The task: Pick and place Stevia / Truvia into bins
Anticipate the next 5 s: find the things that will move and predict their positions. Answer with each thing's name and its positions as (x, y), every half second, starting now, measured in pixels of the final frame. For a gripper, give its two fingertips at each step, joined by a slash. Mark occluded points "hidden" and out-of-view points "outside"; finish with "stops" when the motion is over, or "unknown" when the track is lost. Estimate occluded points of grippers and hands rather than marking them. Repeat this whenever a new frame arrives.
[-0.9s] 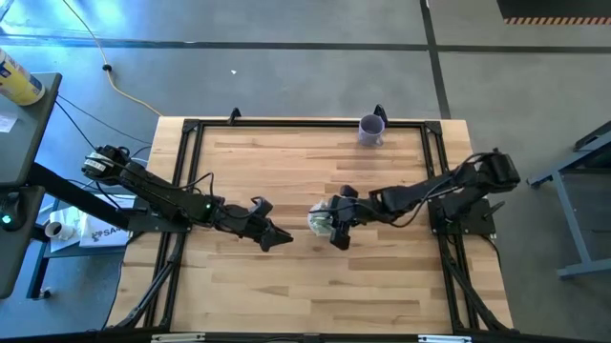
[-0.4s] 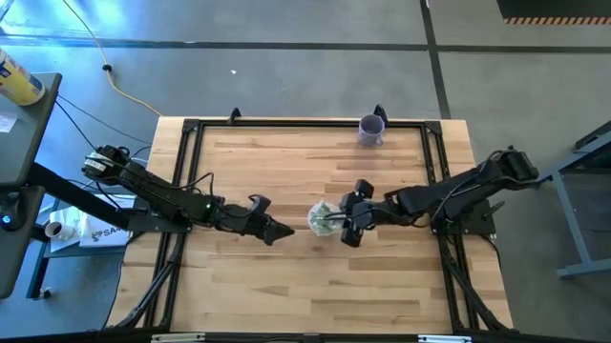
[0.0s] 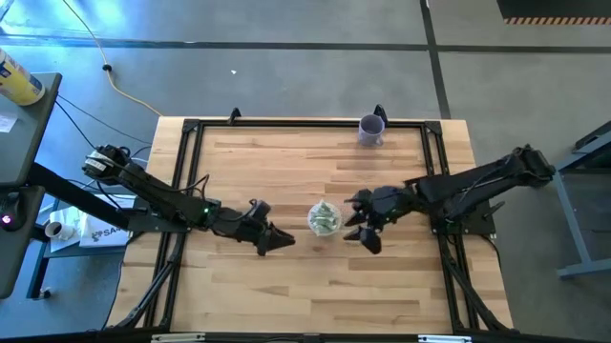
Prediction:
robot's left gripper: (294, 237)/(295, 241) (292, 208)/(289, 215) (279, 191)/(277, 198) (241, 182)/(238, 189) (242, 178)/(240, 186) (246, 184)/(244, 191) (240, 187)/(237, 194) (240, 180)/(240, 186) stops
robot's right gripper: (344, 238)/(344, 226) (377, 214)/(372, 204) (386, 193)/(388, 185) (396, 193)/(395, 184) (392, 201)/(389, 191) (392, 193)/(389, 182) (392, 195)/(389, 183) (389, 196)/(388, 183) stops

